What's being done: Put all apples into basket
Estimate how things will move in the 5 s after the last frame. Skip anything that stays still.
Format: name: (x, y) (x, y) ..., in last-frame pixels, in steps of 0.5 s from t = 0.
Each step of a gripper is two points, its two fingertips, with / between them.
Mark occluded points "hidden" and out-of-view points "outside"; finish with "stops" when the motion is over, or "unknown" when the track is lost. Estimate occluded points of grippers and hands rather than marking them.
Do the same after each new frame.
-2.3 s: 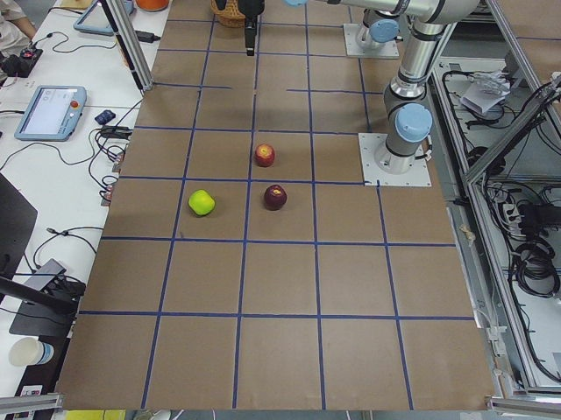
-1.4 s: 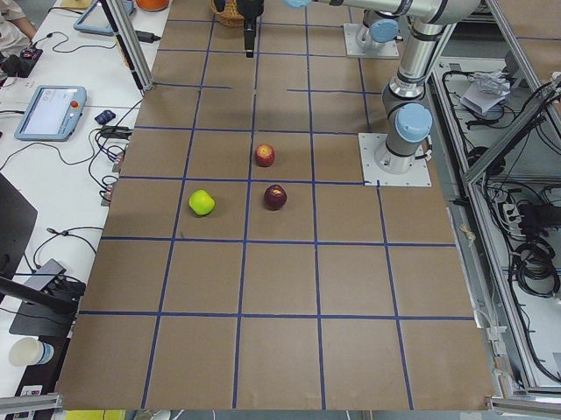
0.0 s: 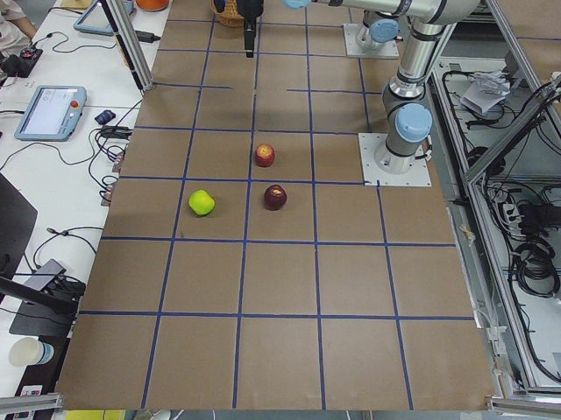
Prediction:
red-yellow apple: (265, 155) (265, 155) (265, 155) (265, 155) (265, 155) (265, 155) (265, 155) (265, 155) (264, 156) (262, 152) (254, 125)
robot's left gripper: (250, 58)/(251, 38) (251, 57)/(252, 38) (256, 60)/(257, 41) (260, 78)/(262, 60) (256, 135)/(259, 114) (257, 151)/(259, 131) (257, 155)/(259, 135) (261, 164)/(263, 144) (264, 167)/(266, 148) (265, 165)/(266, 149) (255, 149)/(256, 133)

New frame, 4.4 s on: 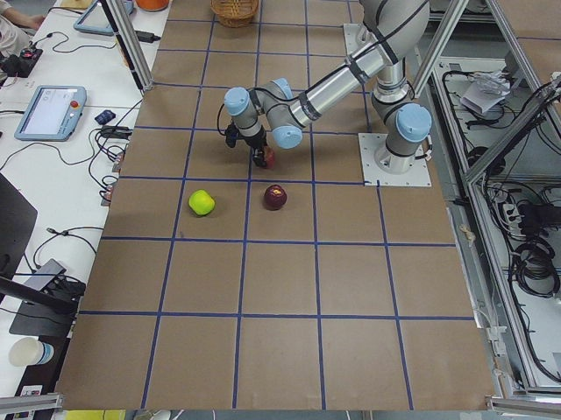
red-yellow apple: (264, 157) (256, 130) (247, 104) (242, 84) (245, 84) (249, 85) (250, 85) (250, 85) (250, 85) hidden (250, 85)
robot's left gripper: (265, 166)/(266, 148) (258, 156)/(259, 140) (247, 112)/(245, 97) (244, 88)/(242, 73) (248, 86)/(248, 74) (250, 89)/(250, 77) (248, 85)/(248, 69) (235, 87)/(237, 69) (230, 106)/(233, 87) (232, 155)/(237, 133) (256, 190)/(259, 166)
robot's right gripper: outside outside outside outside outside outside outside (269, 1)/outside (257, 24)/(265, 14) (249, 55)/(257, 44) (239, 78)/(248, 66)

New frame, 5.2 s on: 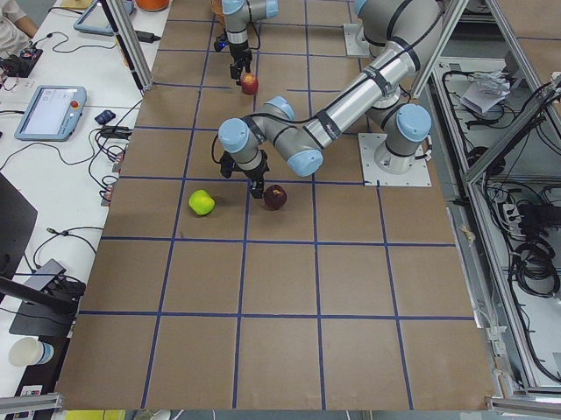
red-yellow apple: (250, 85) (250, 85) (250, 85) (246, 71) (244, 61) hidden hidden hidden hidden hidden hidden
dark red apple: (275, 197) (275, 197) (275, 197) (267, 187) (259, 166) (254, 131) (249, 97) (249, 84) (251, 83) (251, 83) hidden
robot's left gripper: (264, 195)/(267, 172) (274, 203)/(276, 180) (277, 204)/(279, 182) (273, 202)/(276, 184) (252, 168)/(258, 152) (246, 122)/(248, 108) (249, 95)/(249, 81) (251, 87)/(250, 73) (253, 88)/(253, 74) (242, 87)/(242, 69) (226, 115)/(229, 94)
robot's right gripper: (239, 85)/(248, 73) (246, 85)/(254, 72) (248, 89)/(256, 77) (249, 88)/(255, 78) (236, 36)/(243, 27) outside outside outside (235, 4)/outside outside (233, 6)/outside

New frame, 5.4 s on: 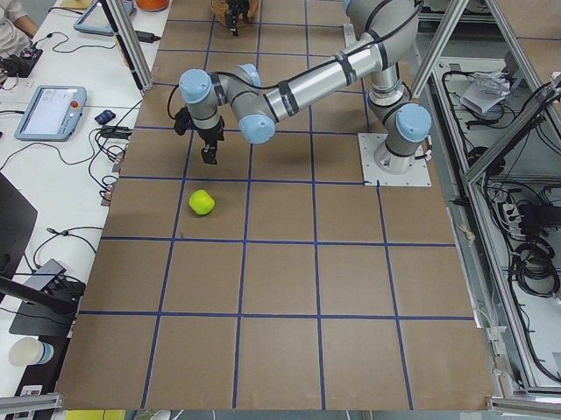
dark red apple: hidden hidden hidden (251, 83) (244, 65) (237, 47) (234, 38) hidden hidden hidden hidden
green apple: (202, 202) (202, 202) (202, 202) (202, 202) (201, 200) (200, 198) (206, 177) (221, 136) (237, 96) (245, 75) (246, 77)
robot's left gripper: (215, 163)/(221, 141) (199, 197)/(210, 176) (194, 211)/(210, 192) (193, 212)/(211, 195) (193, 211)/(211, 194) (192, 208)/(208, 193) (192, 179)/(205, 164) (209, 116)/(217, 101) (235, 83)/(237, 71) (244, 84)/(244, 72) (242, 81)/(242, 66)
robot's right gripper: (237, 36)/(246, 24) (246, 65)/(256, 53) (244, 79)/(254, 67) (244, 87)/(254, 75) (245, 90)/(253, 80) (235, 73)/(244, 64) (227, 12)/(236, 6) outside outside outside outside

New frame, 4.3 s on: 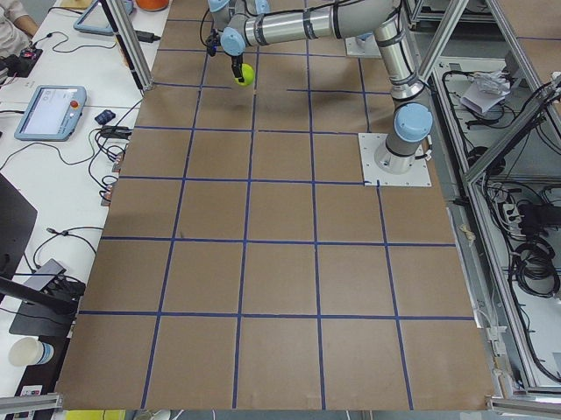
green apple: (245, 74) (246, 76) (247, 78) (248, 80) (248, 81) (248, 81) (248, 81) (250, 82) (252, 84) (245, 60) (237, 31)
robot's left gripper: (242, 82)/(242, 70) (246, 85)/(245, 72) (233, 70)/(234, 53) (241, 63)/(244, 44) (255, 65)/(257, 48) (255, 64)/(257, 46) (254, 63)/(256, 45) (254, 61)/(256, 43) (263, 61)/(265, 43) (270, 63)/(272, 46) (265, 69)/(267, 52)
robot's right gripper: outside outside outside outside (224, 26)/(235, 17) (222, 57)/(233, 47) (231, 76)/(241, 64) (241, 86)/(248, 74) (247, 93)/(254, 81) (244, 82)/(250, 72) (231, 33)/(238, 24)

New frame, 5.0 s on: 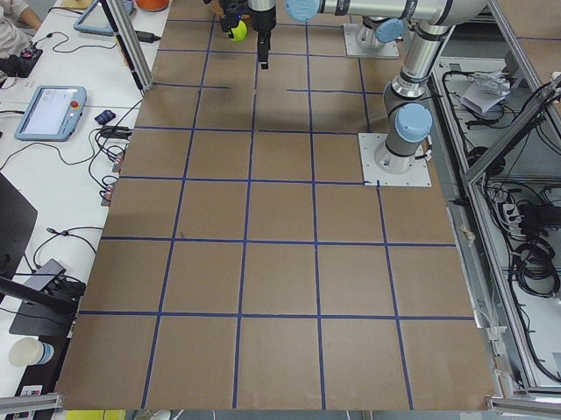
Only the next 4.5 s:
green apple: (237, 31) hidden hidden hidden hidden hidden (242, 9) stops
robot's left gripper: (265, 69)/(267, 52) (265, 68)/(268, 50) (267, 69)/(269, 52) (268, 67)/(270, 49) (267, 66)/(269, 48) (267, 65)/(268, 47) (269, 61)/(271, 43) stops
robot's right gripper: (232, 37)/(239, 28) (231, 4)/outside outside (235, 4)/outside (234, 4)/outside outside outside outside outside outside

